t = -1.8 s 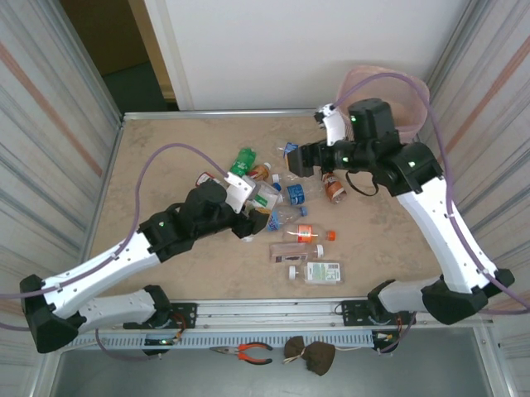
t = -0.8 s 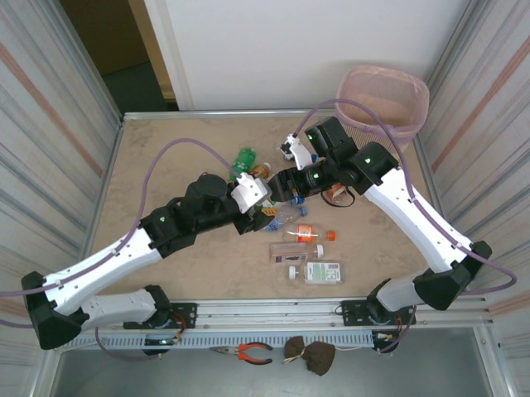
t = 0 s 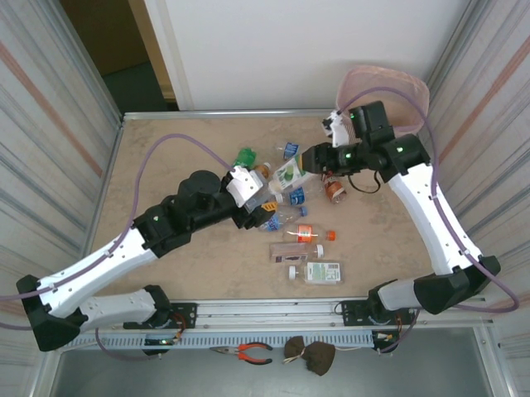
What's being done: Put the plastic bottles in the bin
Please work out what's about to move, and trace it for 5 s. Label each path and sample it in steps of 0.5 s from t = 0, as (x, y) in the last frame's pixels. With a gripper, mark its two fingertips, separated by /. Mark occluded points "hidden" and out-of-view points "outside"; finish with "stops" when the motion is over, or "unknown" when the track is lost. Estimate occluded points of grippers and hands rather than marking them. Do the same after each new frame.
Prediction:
clear bottle with white and green label: (291, 174) (355, 113) (390, 86) (386, 99) hidden hidden hidden hidden hidden hidden hidden
robot's left gripper: (259, 179)/(275, 203) (249, 175)/(267, 199) (247, 177)/(266, 200) (250, 177)/(269, 198) (250, 177)/(268, 198) (247, 176)/(266, 196) (239, 173)/(260, 189) (207, 175)/(229, 177) (193, 203)/(213, 193) (204, 214)/(218, 199) (204, 220)/(217, 202)
robot's right gripper: (301, 164)/(311, 166) (366, 98)/(377, 103) (405, 72)/(414, 81) (387, 103)/(400, 106) (378, 118)/(394, 116) (356, 129)/(379, 126) (360, 104)/(387, 107) (362, 98)/(389, 101) (365, 104)/(395, 107) stops

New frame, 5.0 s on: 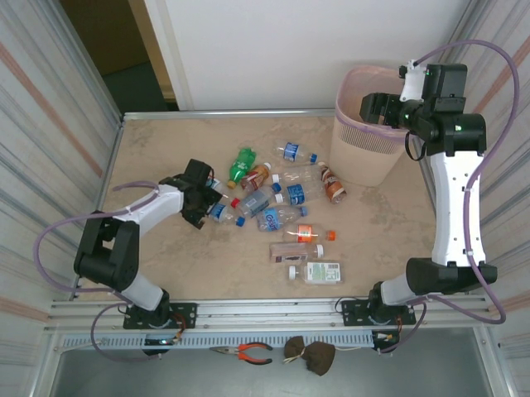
Pepsi bottle with blue cap: (223, 213) (219, 210) (216, 207) (227, 166) (253, 156) (266, 165) (266, 165) (267, 162) (310, 123) (371, 82) hidden
robot's left gripper: (204, 220)/(217, 202) (203, 223)/(213, 207) (202, 208)/(211, 194) (217, 155)/(227, 150) (256, 136)/(260, 151) (270, 146)/(270, 169) (271, 148)/(271, 171) (266, 143)/(267, 175) (237, 136)/(250, 172) (241, 137)/(256, 167) (243, 139)/(257, 167)
robot's right gripper: (367, 105)/(397, 108) (367, 106)/(396, 108) (356, 116)/(384, 117) (317, 140)/(334, 135) (275, 172)/(284, 151) (265, 193)/(266, 167) (265, 190)/(266, 171) (266, 189)/(266, 173) (296, 144)/(303, 134) (371, 83)/(381, 88) (390, 91)/(403, 98)

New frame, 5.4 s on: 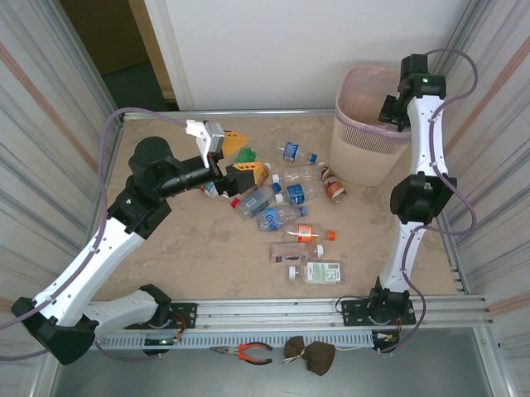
clear bottle with red label and red cap: (215, 189) (215, 189) (215, 189) (215, 189) (215, 189) (215, 189) (215, 189) (214, 190) (211, 190) (210, 174) (216, 153)
robot's left gripper: (248, 141)/(262, 166) (246, 141)/(261, 164) (240, 143)/(258, 162) (217, 148)/(239, 155) (195, 167)/(217, 160) (191, 188)/(210, 173) (196, 192)/(213, 175) (198, 192)/(212, 177) (198, 193)/(209, 181) (195, 166)/(206, 155) (212, 132)/(222, 130)
robot's right gripper: (387, 120)/(401, 124) (380, 135)/(394, 138) (373, 138)/(394, 142) (380, 118)/(405, 123) (385, 103)/(412, 109) (386, 98)/(416, 104) (384, 105)/(414, 110) (378, 106)/(409, 109) (371, 112)/(401, 114) (351, 120)/(378, 121) (326, 123)/(347, 116)

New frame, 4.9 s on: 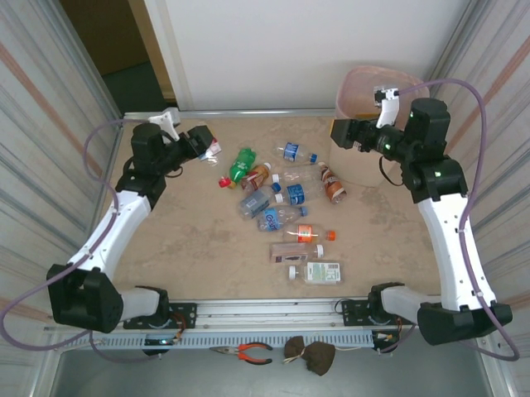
clear bottle with red label and red cap: (210, 154) (240, 148) (258, 150) (262, 155) (261, 157) (259, 157) (280, 126) (345, 82) (381, 76) (373, 91) (357, 103)
robot's left gripper: (202, 136)/(213, 131) (242, 125)/(249, 136) (264, 128)/(267, 148) (271, 132)/(272, 156) (269, 134)/(271, 159) (263, 128)/(269, 161) (244, 130)/(258, 163) (243, 136)/(258, 166) (248, 136)/(262, 164) (249, 140)/(264, 165) (240, 141)/(256, 165)
robot's right gripper: (332, 122)/(355, 117) (300, 138)/(313, 119) (275, 168)/(278, 137) (262, 182)/(261, 150) (259, 176)/(258, 154) (258, 175)/(258, 157) (276, 140)/(280, 127) (337, 87)/(347, 84) (384, 70)/(395, 76) (363, 96)/(372, 105) (345, 115)/(353, 123)

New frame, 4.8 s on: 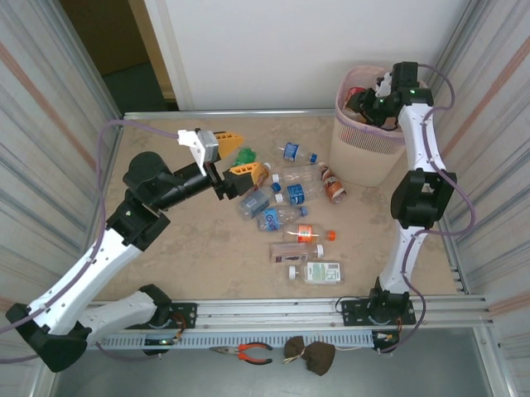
clear bottle with red label and red cap: (357, 103) hidden (356, 118) (359, 121) stops
green soda bottle: (241, 166) (241, 166) (241, 166) (241, 166) (241, 166) (241, 166) (241, 166) (241, 166) (241, 164) (240, 153) (240, 141)
robot's left gripper: (244, 141)/(259, 165) (238, 143)/(255, 167) (234, 143)/(252, 167) (238, 145)/(257, 167) (243, 141)/(263, 157) (229, 156)/(247, 165) (227, 176)/(243, 184) (224, 181)/(237, 186) (226, 182)/(237, 186) (229, 185)/(236, 188) (227, 176)/(234, 179)
robot's right gripper: (347, 108)/(355, 116) (342, 126)/(354, 136) (342, 119)/(358, 134) (355, 95)/(372, 111) (369, 86)/(388, 101) (385, 104)/(406, 120) (384, 109)/(406, 125) stops

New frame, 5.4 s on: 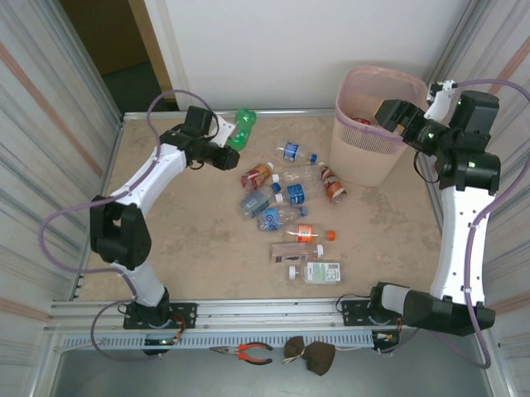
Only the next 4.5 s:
green soda bottle: (239, 132) (254, 125) (268, 118) (280, 112) (280, 110) (284, 111) (283, 110) (301, 96) (356, 71) (380, 79)
robot's left gripper: (230, 157)/(237, 160) (252, 141)/(257, 147) (269, 139)/(273, 150) (278, 134)/(283, 147) (279, 135)/(284, 148) (282, 138)/(287, 150) (282, 136)/(288, 152) (277, 135)/(286, 158) (267, 136)/(278, 159) (266, 140)/(277, 162)
robot's right gripper: (379, 109)/(398, 120) (345, 105)/(362, 102) (306, 120)/(321, 101) (278, 137)/(290, 107) (273, 131)/(286, 103) (275, 123)/(286, 98) (277, 120)/(286, 100) (288, 107)/(300, 92) (354, 65)/(369, 64) (377, 73)/(384, 86)

